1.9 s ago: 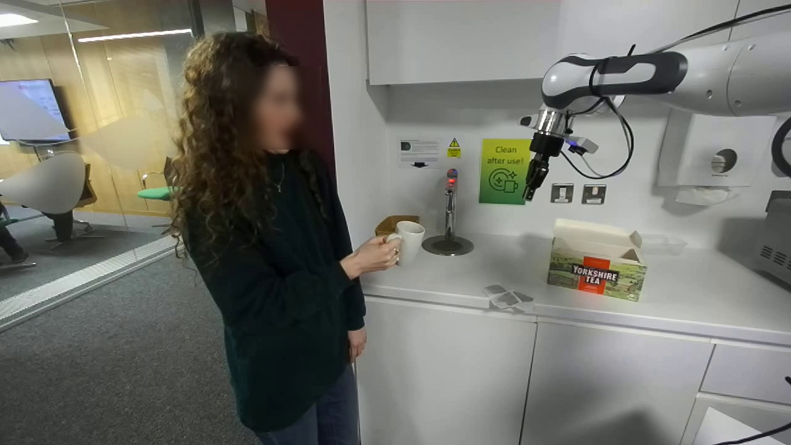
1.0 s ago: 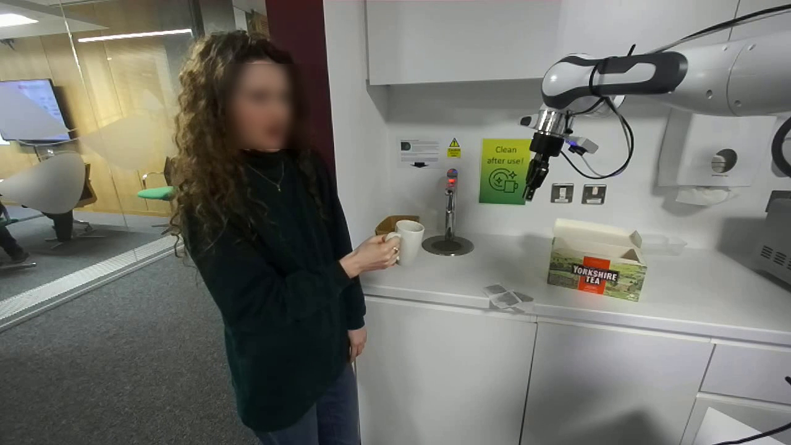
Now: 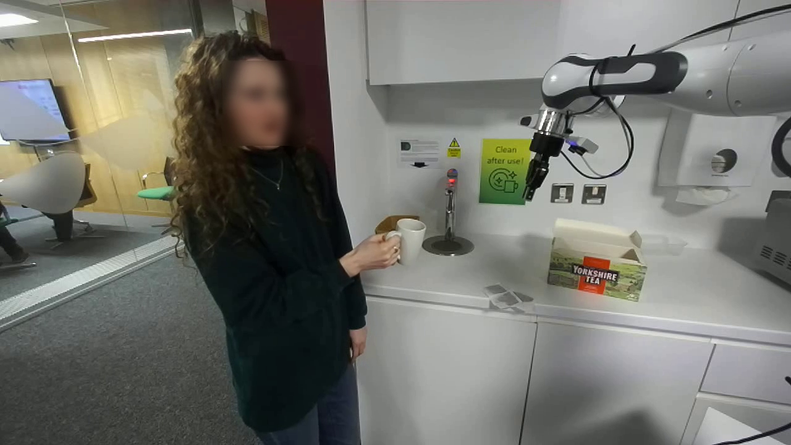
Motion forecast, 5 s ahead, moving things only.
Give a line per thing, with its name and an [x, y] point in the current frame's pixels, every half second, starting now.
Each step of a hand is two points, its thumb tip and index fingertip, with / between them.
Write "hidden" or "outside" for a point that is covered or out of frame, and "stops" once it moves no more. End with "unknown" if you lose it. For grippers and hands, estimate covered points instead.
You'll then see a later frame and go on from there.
white mug: [409, 240] [404, 246] [401, 248] [400, 263] [402, 288] [401, 290] [360, 210] [292, 167] [274, 164] [299, 172] [325, 179]
hand on the left: [387, 235]/[397, 241] [383, 240]/[393, 247] [380, 242]/[389, 248] [380, 247]/[388, 259] [383, 255]/[387, 276] [377, 253]/[383, 278] [338, 213]/[356, 223] [293, 189]/[310, 197] [271, 183]/[289, 191] [296, 182]/[311, 191] [321, 182]/[332, 192]
hand on the right: [353, 355]/[358, 355] [351, 355]/[356, 360] [348, 353]/[353, 362] [354, 351]/[357, 361] [365, 348]/[364, 360] [389, 325]/[390, 340] [433, 224]/[453, 242] [437, 180]/[457, 191] [445, 200]/[459, 212] [444, 230]/[456, 244] [444, 261]/[454, 277]

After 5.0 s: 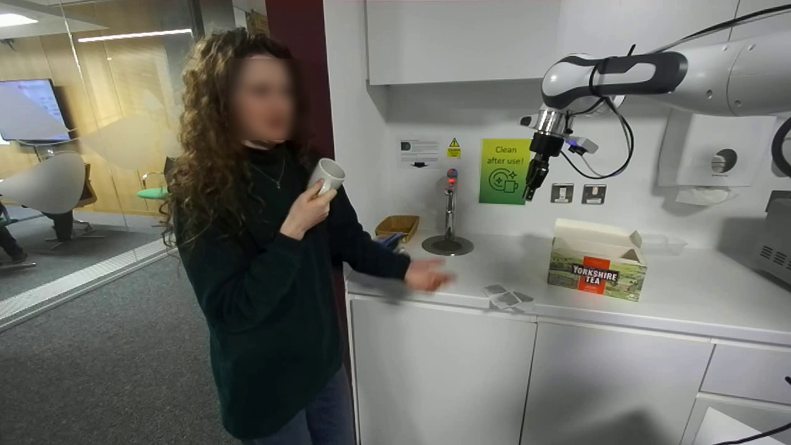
white mug: [325, 179] [343, 235] [333, 222] [322, 209] [334, 231] [344, 235] [357, 290] [372, 287] [354, 299] [349, 298] [344, 293]
hand on the left: [321, 182]/[332, 192] [341, 210]/[340, 219] [324, 207]/[326, 216] [306, 197]/[317, 208] [320, 193]/[331, 209] [323, 217]/[329, 231] [352, 285]/[352, 298] [351, 285]/[354, 297] [338, 277]/[335, 295] [335, 277]/[332, 293] [329, 272]/[326, 287]
hand on the right: [444, 261]/[454, 277] [348, 359]/[356, 368] [341, 360]/[348, 369] [346, 360]/[354, 368] [348, 359]/[356, 367] [349, 330]/[360, 343] [351, 271]/[371, 295] [361, 271]/[377, 306] [357, 270]/[368, 312] [345, 270]/[365, 308] [334, 267]/[362, 303]

